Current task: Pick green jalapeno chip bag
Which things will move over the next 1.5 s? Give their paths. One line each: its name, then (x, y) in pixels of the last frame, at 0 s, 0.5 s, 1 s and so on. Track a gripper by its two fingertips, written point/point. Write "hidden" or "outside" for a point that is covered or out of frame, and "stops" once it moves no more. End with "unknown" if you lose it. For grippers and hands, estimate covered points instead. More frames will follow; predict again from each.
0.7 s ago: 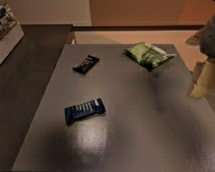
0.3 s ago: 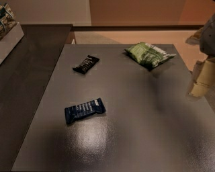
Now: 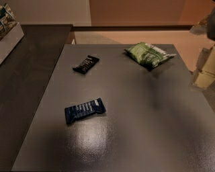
robot gripper: (195, 89)/(192, 31) (186, 66)/(193, 12) (175, 60)/(186, 12) (163, 63)/(176, 22)

